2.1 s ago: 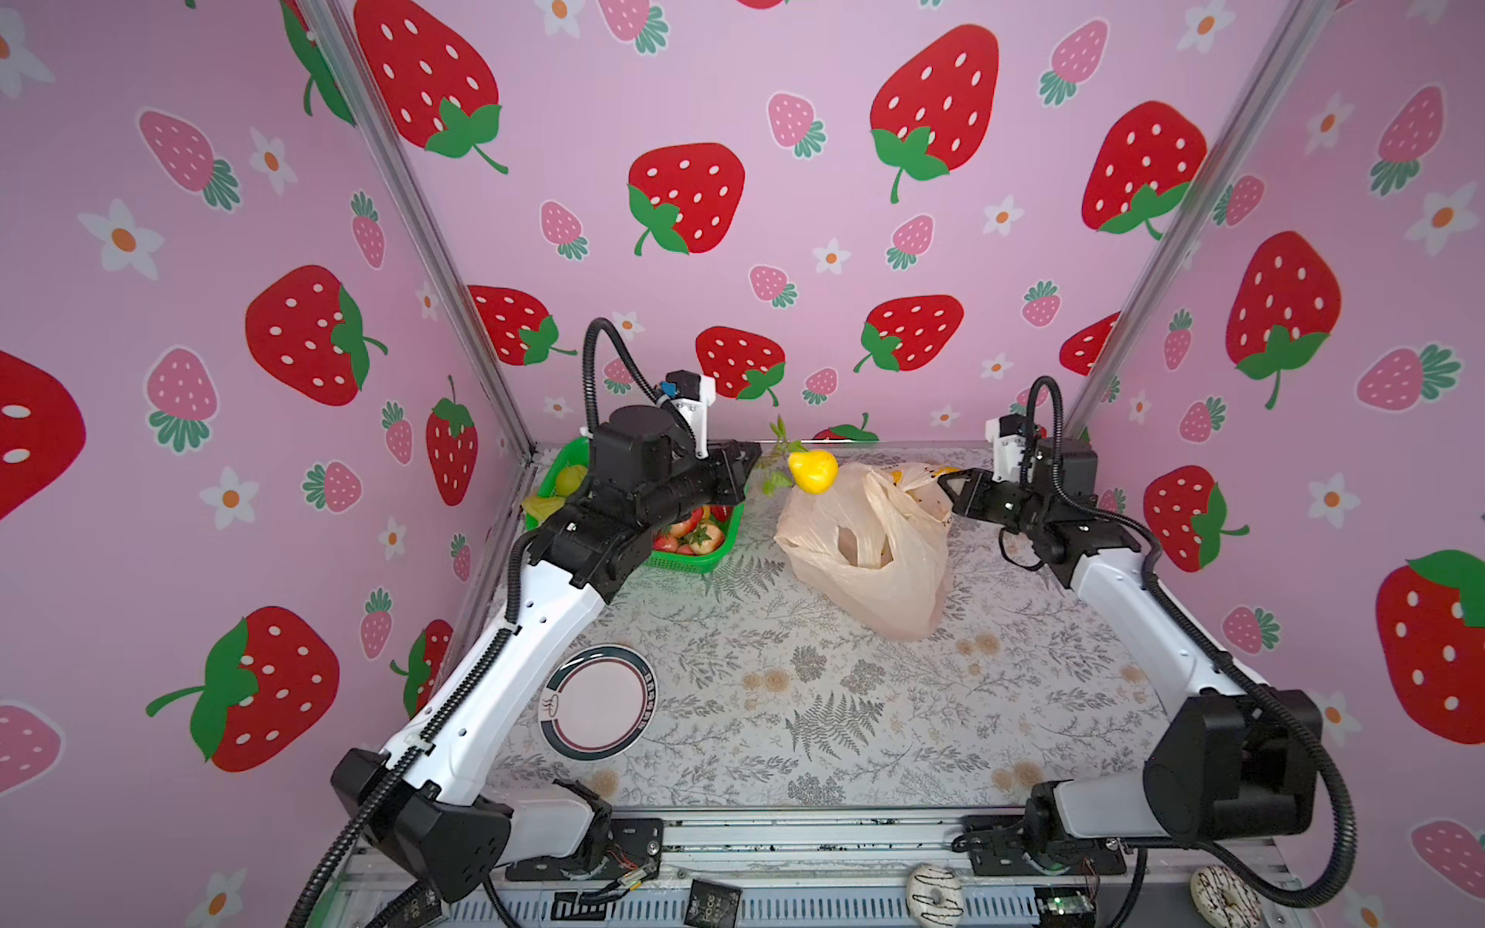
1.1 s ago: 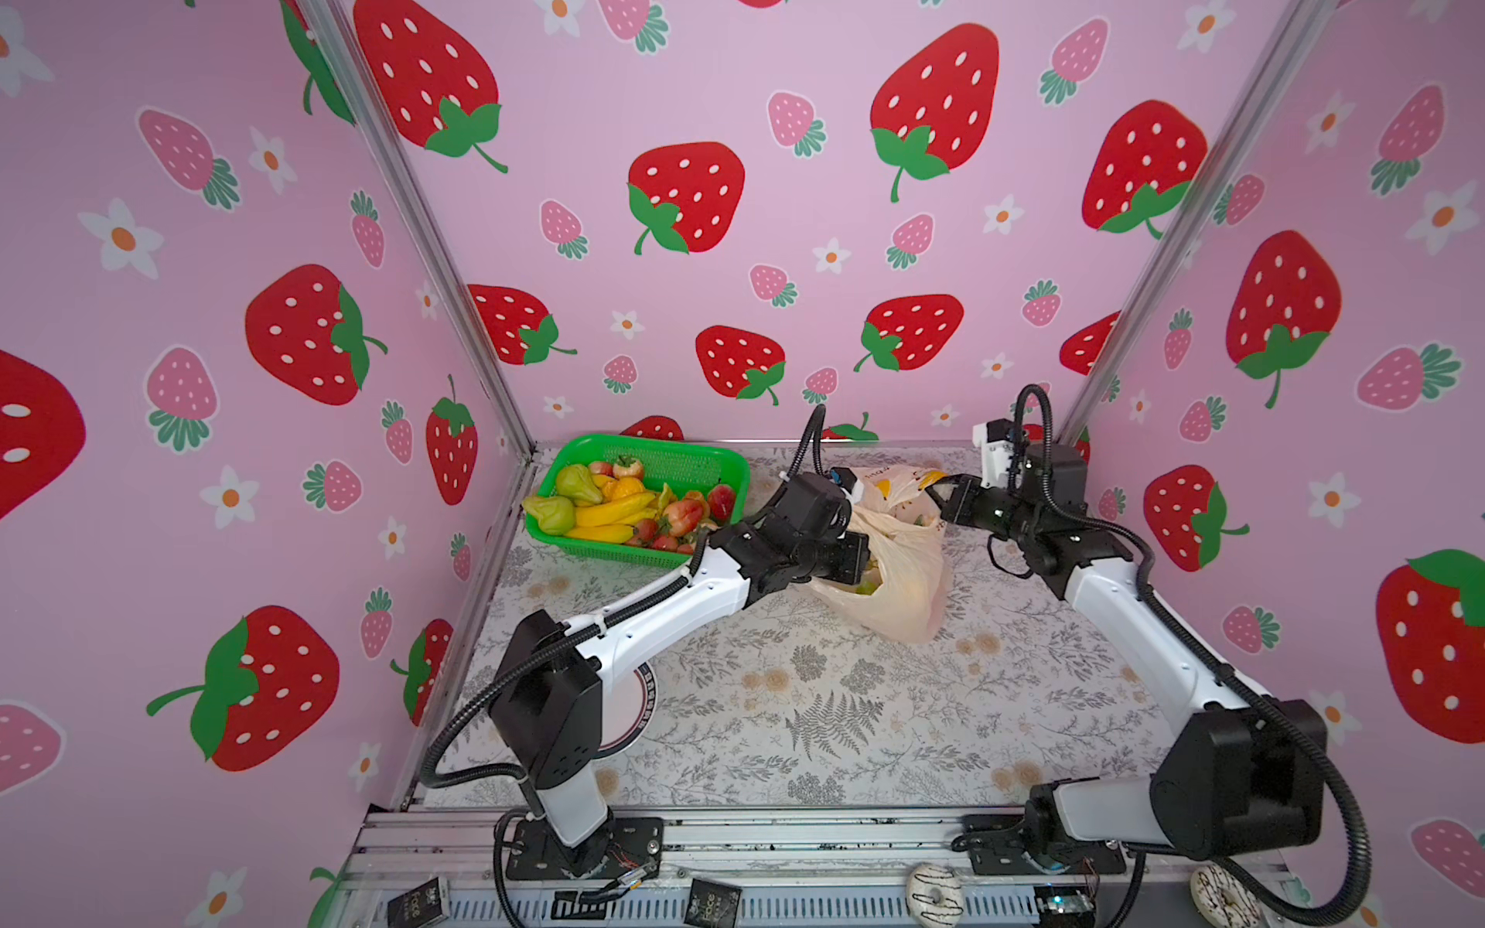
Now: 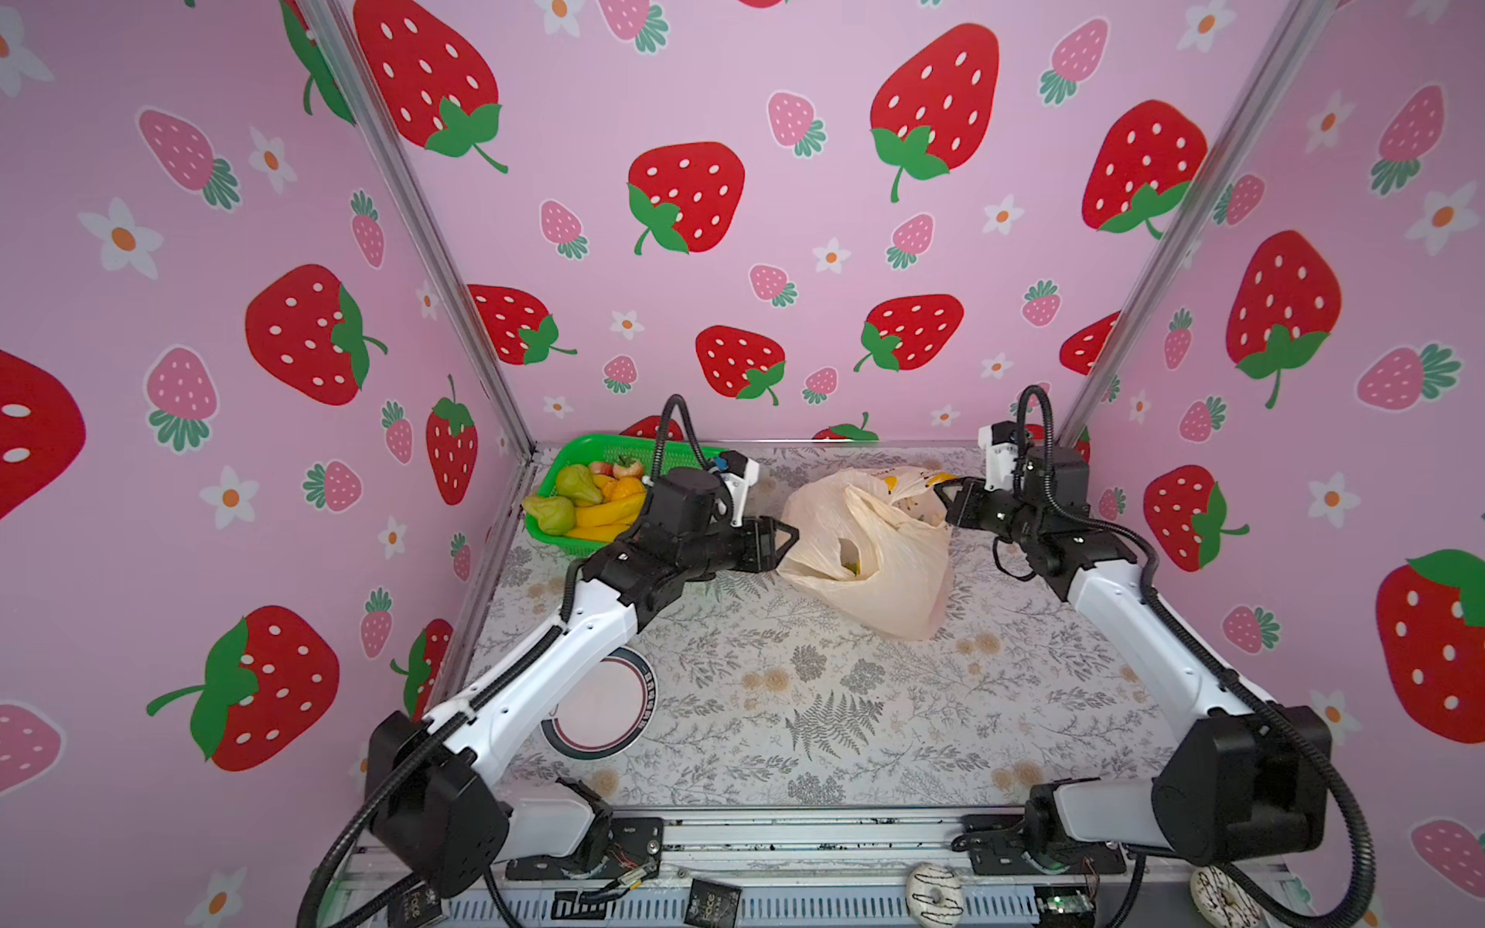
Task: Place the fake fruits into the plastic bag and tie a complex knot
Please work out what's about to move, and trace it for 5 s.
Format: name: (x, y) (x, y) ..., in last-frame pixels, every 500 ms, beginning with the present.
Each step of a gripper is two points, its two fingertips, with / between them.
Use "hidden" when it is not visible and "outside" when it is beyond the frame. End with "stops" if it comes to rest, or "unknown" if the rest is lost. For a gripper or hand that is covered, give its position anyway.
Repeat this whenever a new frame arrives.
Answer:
fake strawberry with green top: hidden (703, 536) (704, 535) (707, 532) (716, 505) (781, 525) (856, 553) hidden hidden hidden (831, 534)
robot's left gripper: (773, 534)/(798, 535) (679, 539)/(709, 532) (695, 536)/(705, 534) (699, 535)/(702, 534) (699, 512)/(701, 511) (787, 533)/(789, 533) (851, 555)/(852, 556) (881, 535)/(882, 535) (856, 522)/(864, 523) (836, 520)/(858, 524) (745, 517)/(777, 518)

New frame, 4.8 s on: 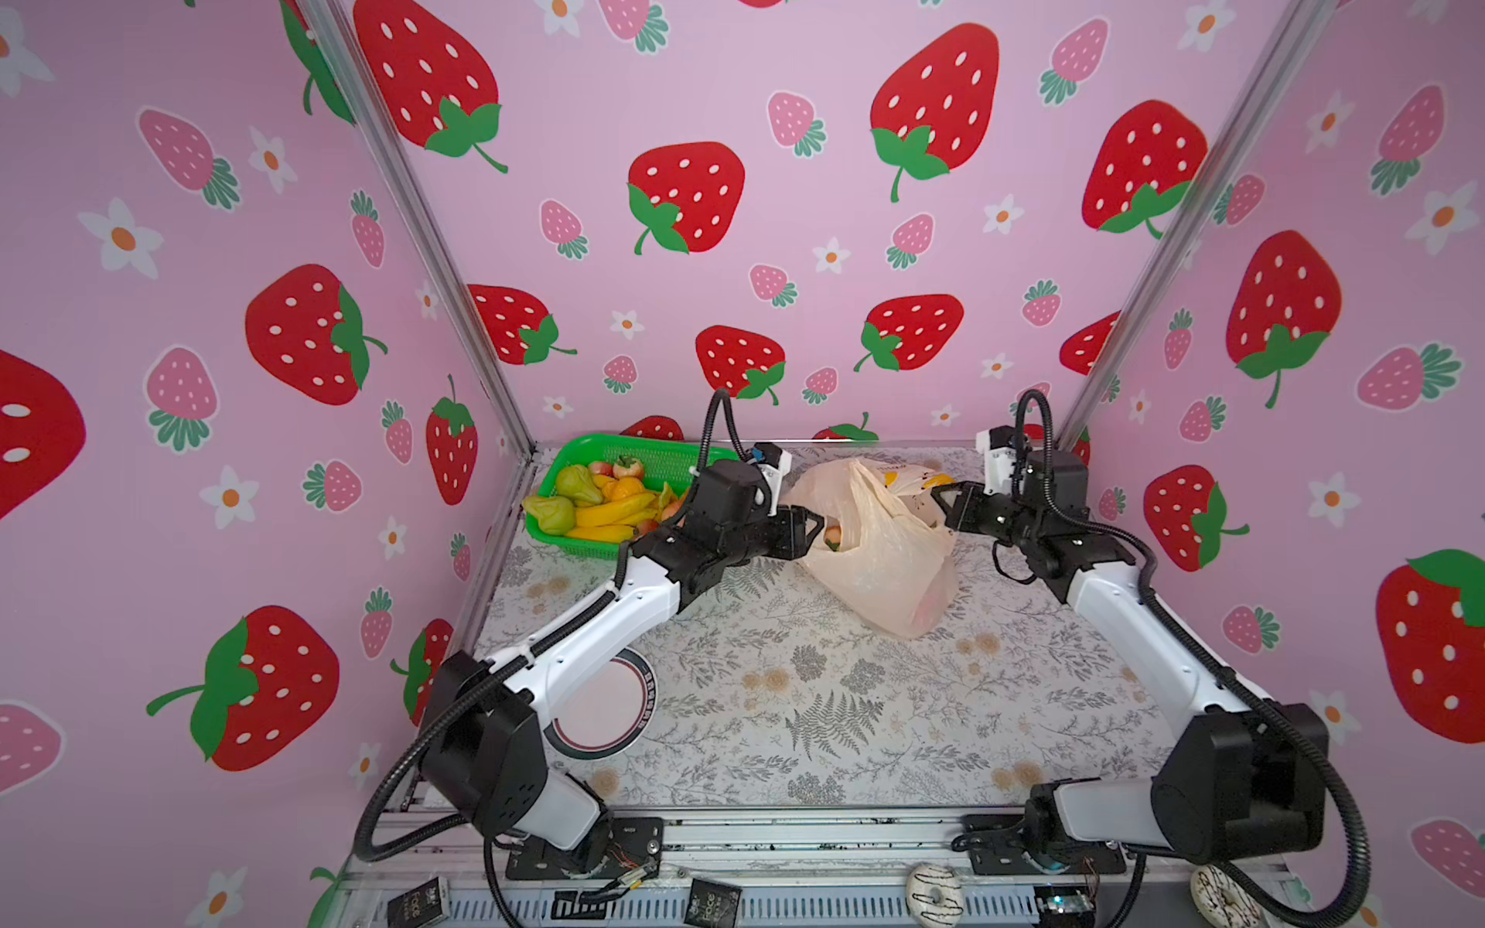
red-yellow mango: (677, 520) (677, 520) (677, 520) (677, 520) (680, 517) (687, 501) (766, 490) (840, 526) (875, 543) hidden hidden
robot's left gripper: (799, 520)/(823, 523) (664, 514)/(697, 506) (649, 543)/(668, 536) (660, 539)/(673, 536) (670, 536)/(674, 535) (681, 520)/(682, 519) (740, 512)/(741, 512) (836, 541)/(838, 541) (878, 565)/(879, 565) (871, 544)/(872, 544) (839, 544)/(858, 547)

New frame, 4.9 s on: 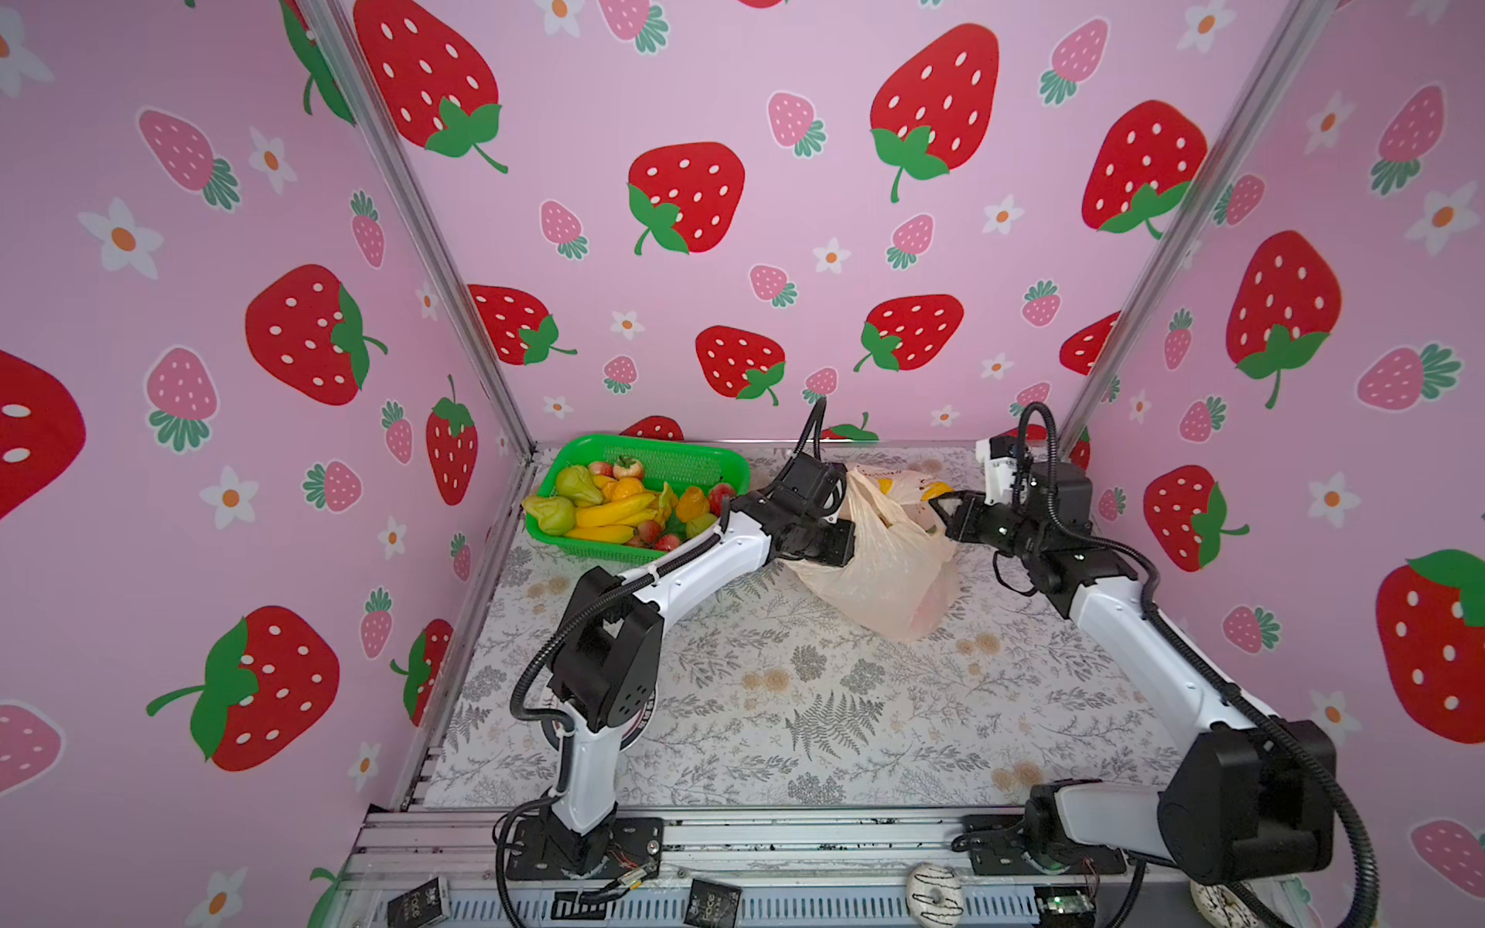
yellow-orange round fruit: (691, 503) hidden (691, 503) (692, 504) (693, 505) (694, 506) (733, 499) (778, 492) (827, 500) (861, 520) hidden
robot's left gripper: (841, 546)/(859, 550) (797, 528)/(825, 531) (692, 521)/(723, 516) (684, 510)/(713, 508) (685, 490)/(714, 490) (689, 492)/(711, 492) (693, 490)/(708, 490) (724, 439)/(741, 439) (814, 491)/(830, 494) (881, 524)/(896, 527) (872, 529)/(887, 533)

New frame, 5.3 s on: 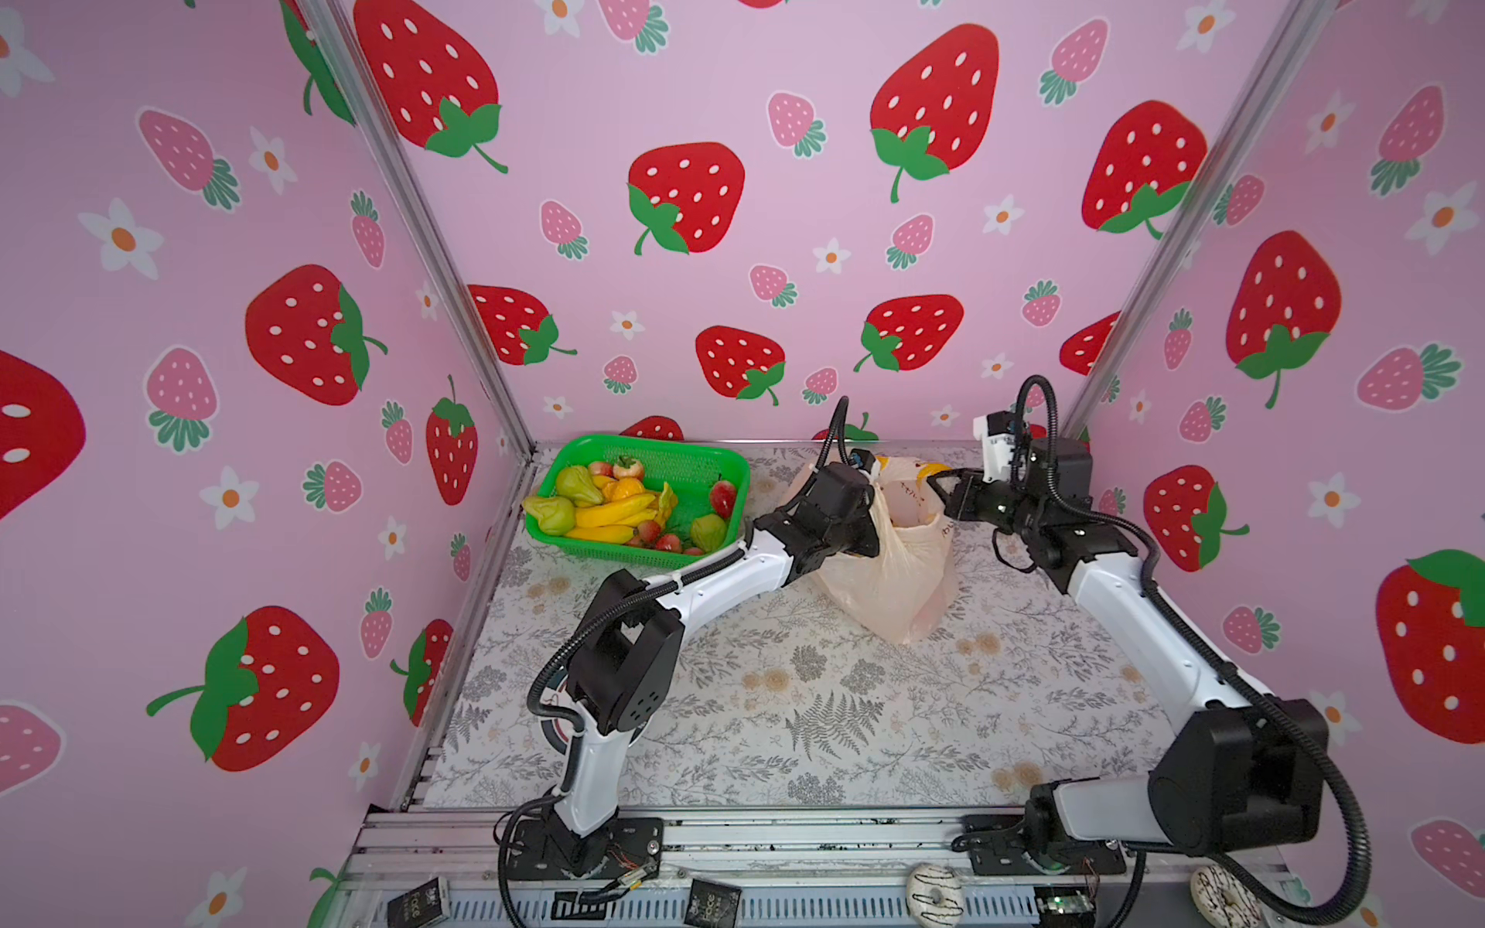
robot's left gripper: (867, 518)/(891, 524) (843, 511)/(869, 519) (743, 495)/(769, 494) (654, 509)/(685, 504) (638, 529)/(669, 526) (631, 522)/(661, 521) (638, 524)/(663, 523) (645, 523)/(665, 523) (653, 522)/(675, 524) (655, 528)/(678, 530) (650, 512)/(673, 513)

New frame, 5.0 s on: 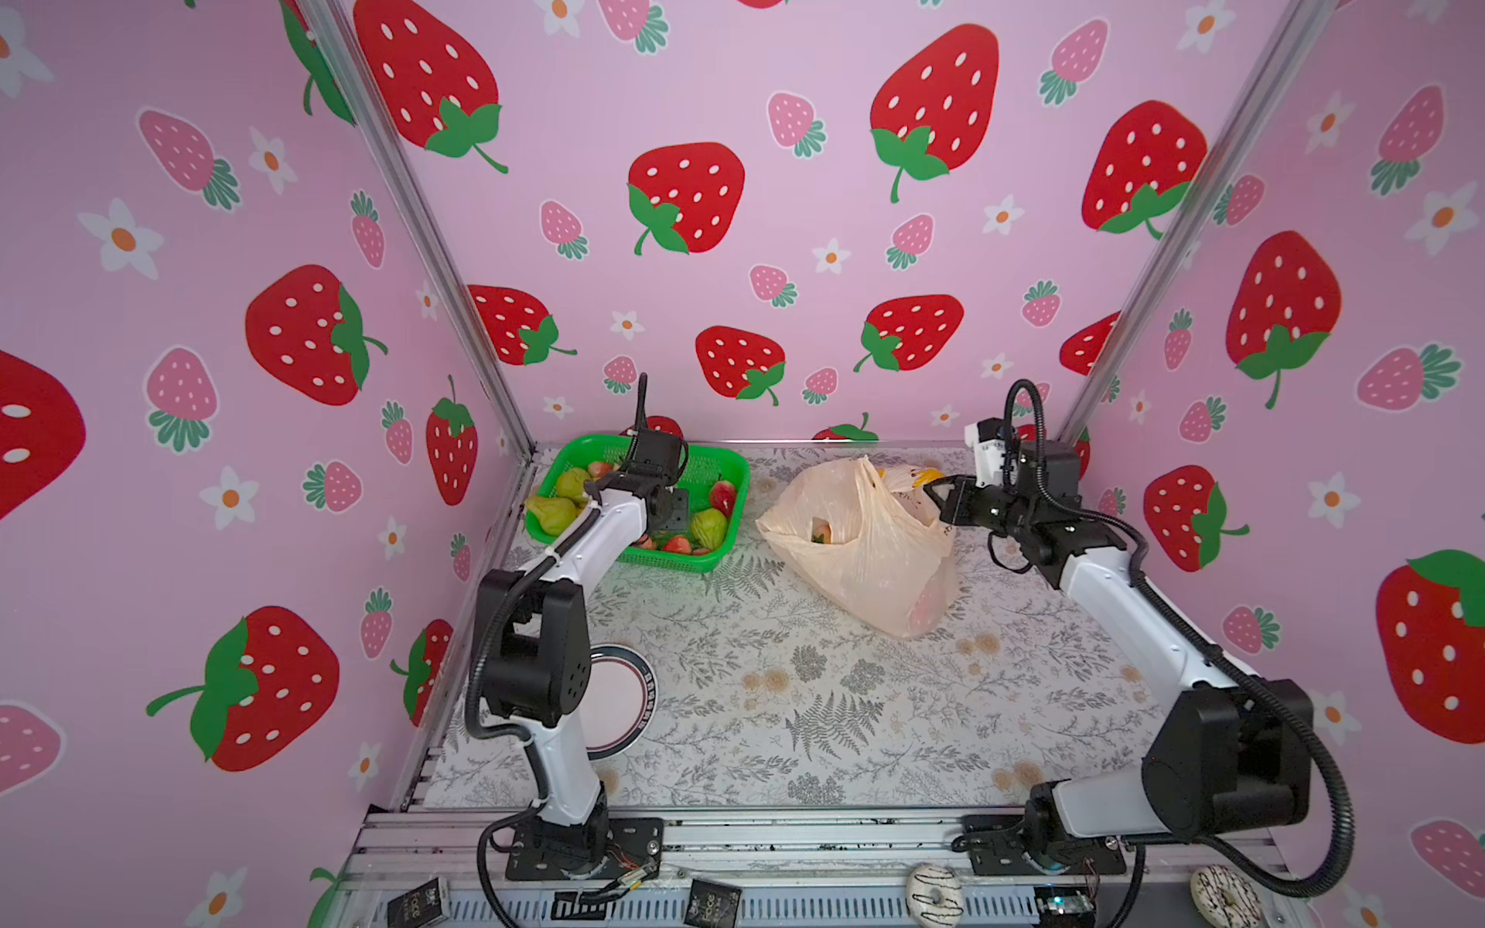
yellow-orange round fruit: hidden hidden hidden hidden hidden hidden hidden (877, 559) (867, 567) (857, 575) (852, 581)
small red apple: hidden hidden hidden hidden hidden (870, 529) (864, 537) (842, 552) (841, 558) (840, 565) (839, 571)
robot's left gripper: (650, 512)/(673, 513) (721, 486)/(745, 488) (836, 489)/(858, 496) (890, 529)/(910, 539) (870, 524)/(898, 535) (842, 506)/(875, 520) (773, 515)/(808, 520) (808, 543)/(810, 544) (815, 585)/(817, 585) stops
robot's right gripper: (926, 484)/(927, 484) (926, 484)/(927, 484) (924, 486)/(926, 487) (926, 486)/(927, 486) (926, 491)/(927, 491) (927, 491)/(928, 491) (927, 490)/(928, 491) (907, 463)/(908, 464) (839, 461)/(854, 461) (881, 474)/(924, 457) (847, 510)/(876, 490)

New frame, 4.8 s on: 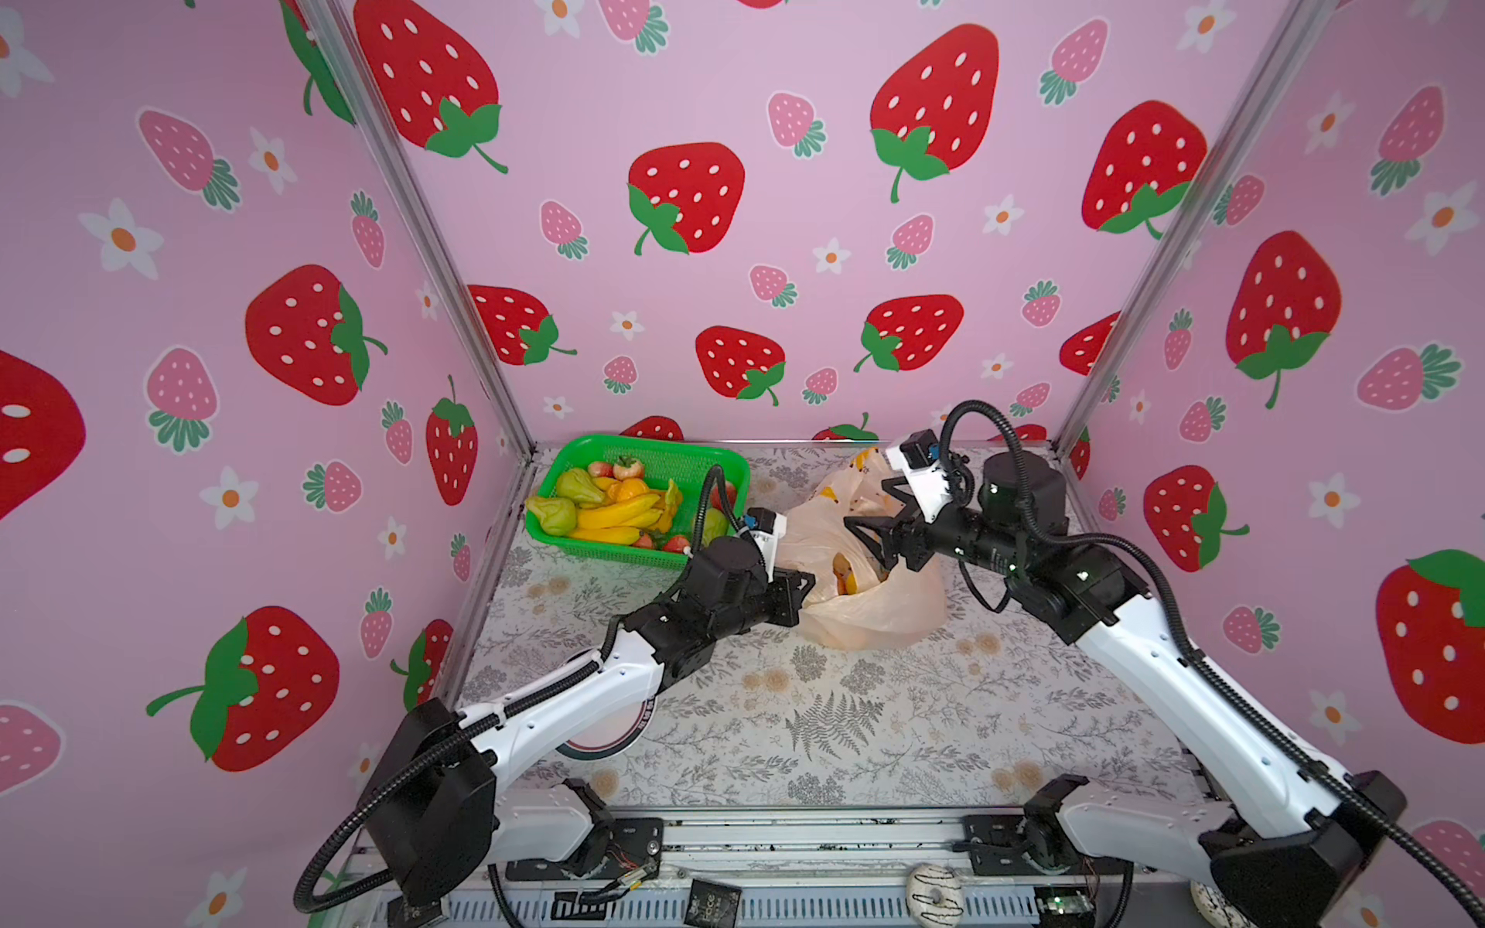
robot's left gripper: (813, 579)/(813, 579) (804, 577)/(814, 578) (791, 530)/(820, 549) (842, 557)/(857, 591) (835, 558)/(839, 571) (820, 538)/(821, 538) (779, 522)/(780, 522) (759, 520)/(759, 520) (759, 518)/(760, 518) (760, 518)/(760, 518) (746, 509)/(768, 515)
robot's right gripper: (844, 519)/(881, 489) (877, 509)/(882, 505) (897, 523)/(899, 522) (910, 517)/(913, 516) (916, 517)/(919, 516) (933, 513)/(936, 512) (893, 520)/(905, 516) (876, 494)/(905, 476) (818, 503)/(838, 471) (805, 516)/(810, 504) (820, 496)/(820, 496)

